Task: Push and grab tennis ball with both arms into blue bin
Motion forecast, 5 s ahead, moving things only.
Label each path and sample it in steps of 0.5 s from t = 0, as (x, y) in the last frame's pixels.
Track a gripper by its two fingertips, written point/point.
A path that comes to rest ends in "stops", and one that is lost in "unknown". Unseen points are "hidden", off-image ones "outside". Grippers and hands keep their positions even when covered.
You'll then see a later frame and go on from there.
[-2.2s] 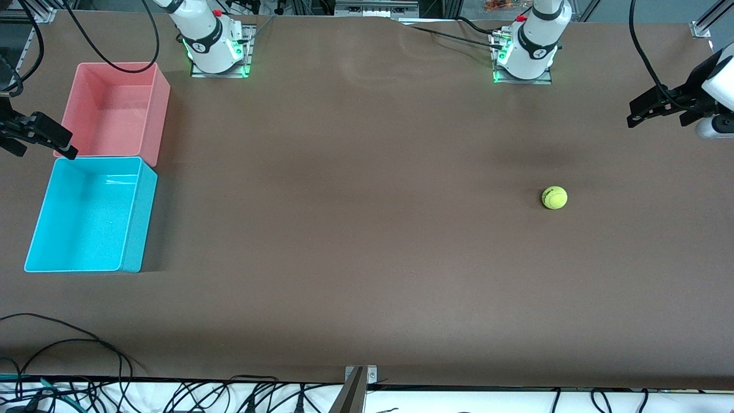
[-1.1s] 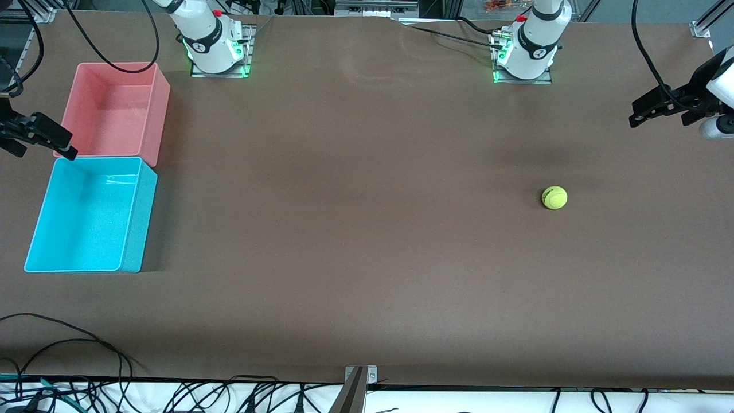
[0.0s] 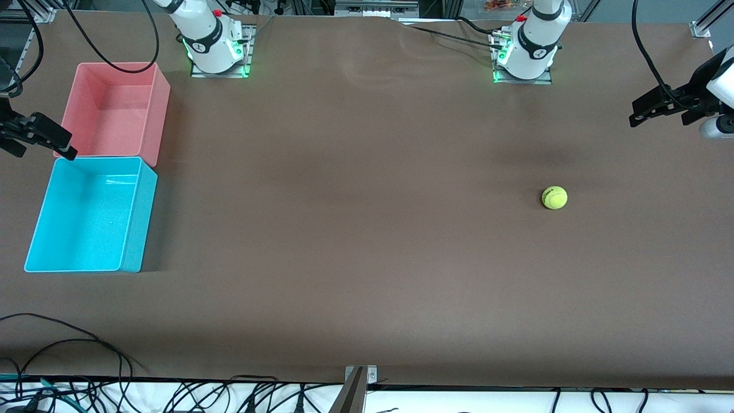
robot's left gripper: (633, 121)/(681, 119) (633, 121)/(681, 119) (633, 121)/(681, 119) (633, 121)/(681, 119) (634, 121)/(682, 119) (634, 121)/(682, 119) (638, 122)/(686, 119) (635, 130)/(681, 126) (620, 137)/(663, 133) (610, 159)/(650, 155) (591, 175)/(627, 172)

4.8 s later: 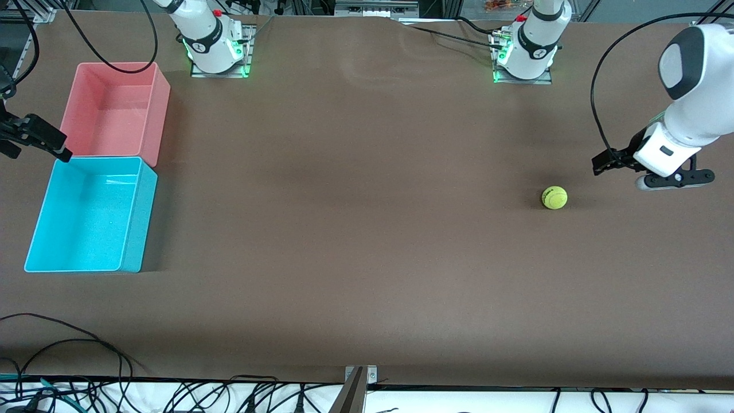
yellow tennis ball: (554, 197) (554, 197) (554, 197) (554, 197) (554, 197) (554, 197) (554, 197) (554, 197) (537, 195) (475, 186) (388, 170)
robot's left gripper: (597, 170)/(634, 167) (584, 181)/(618, 178) (575, 186)/(599, 184) (587, 185)/(588, 185) (594, 185)/(594, 186) (591, 198)/(591, 198) (582, 198)/(582, 199) (571, 200)/(571, 200) (567, 203)/(568, 203) (494, 205)/(494, 206) (514, 210)/(515, 211)
robot's right gripper: (20, 154)/(67, 158) (20, 154)/(67, 158) (30, 139)/(77, 141) (36, 136)/(83, 138) stops

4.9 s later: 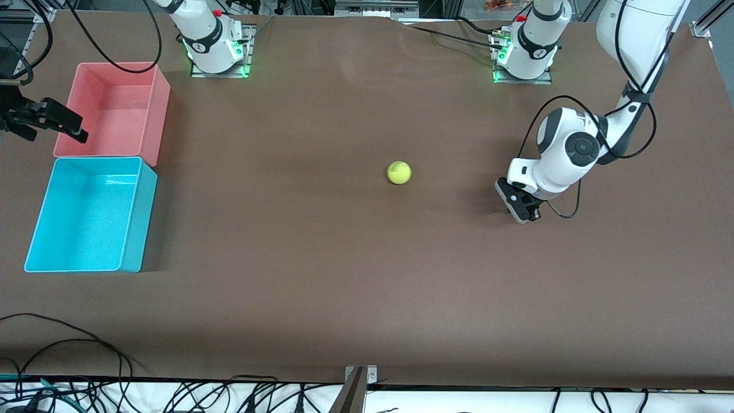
yellow tennis ball: (399, 172) (327, 161) (267, 151) (217, 145) (188, 140) (176, 136) stops
robot's left gripper: (511, 210)/(511, 210) (537, 211)/(540, 214) (566, 192)/(587, 212) (582, 180)/(611, 204) (609, 167)/(642, 190) (636, 151)/(677, 172) (648, 131)/(696, 147) (661, 106)/(713, 120) (653, 99)/(703, 113) (638, 99)/(687, 108) (636, 99)/(685, 107)
robot's right gripper: (36, 137)/(83, 138) (36, 137)/(83, 138) (35, 137)/(82, 138) (29, 136)/(77, 139) (29, 136)/(77, 139) (41, 136)/(88, 137) (62, 125)/(107, 125) (109, 131)/(148, 130) (143, 128)/(177, 127) (155, 132)/(187, 132) (160, 138)/(190, 137)

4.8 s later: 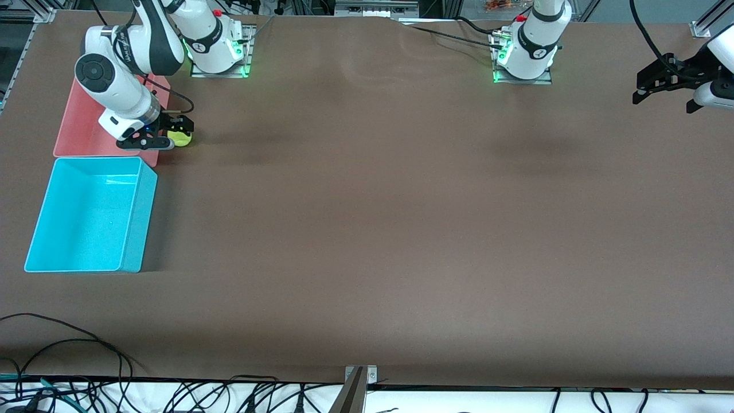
yellow tennis ball: (179, 135) (179, 135) (179, 135) (182, 135) (179, 135) (176, 135) (163, 139) (129, 150) (111, 160) (114, 168) (118, 174)
robot's right gripper: (155, 135)/(187, 134) (166, 139)/(196, 137) (163, 137)/(192, 136) (168, 139)/(196, 137) (175, 141)/(194, 139) (173, 143)/(192, 142) (153, 140)/(175, 140) (115, 150)/(140, 148) (98, 168)/(121, 161) (108, 180)/(129, 172) (113, 182)/(133, 174)

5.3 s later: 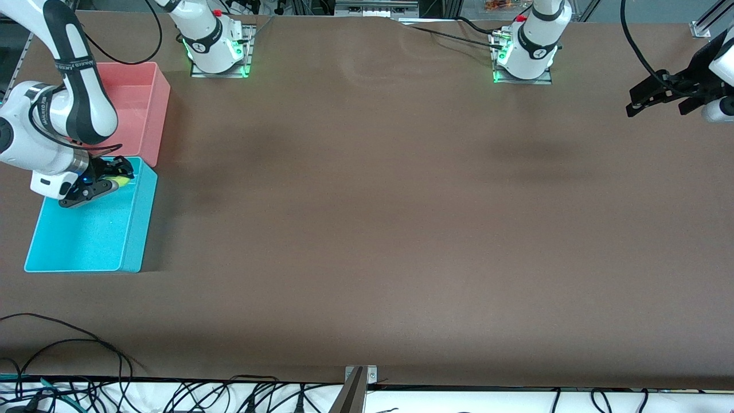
robot's right gripper: (110, 185)/(130, 176) (116, 183)/(135, 174) (109, 185)/(137, 172) (89, 182)/(120, 171) (80, 170)/(117, 169) (76, 168)/(118, 171) (33, 144)/(80, 148) (28, 144)/(75, 148) (26, 144)/(74, 148) (33, 141)/(81, 145) (30, 133)/(76, 137)

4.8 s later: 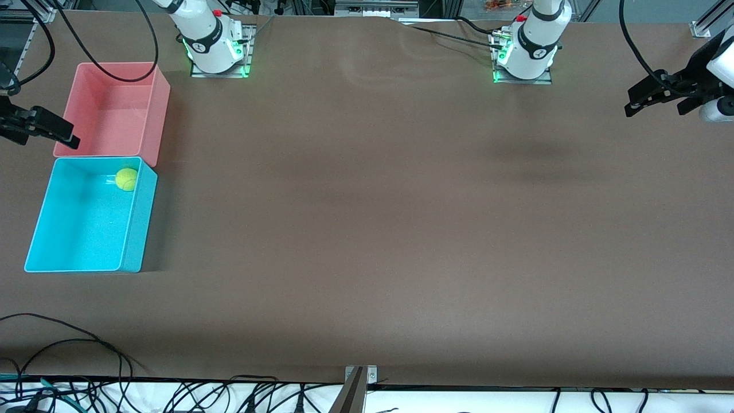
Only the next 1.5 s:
robot's right gripper: (28, 140)/(75, 144) (29, 127)/(75, 131) (21, 127)/(66, 132) (21, 127)/(67, 132)

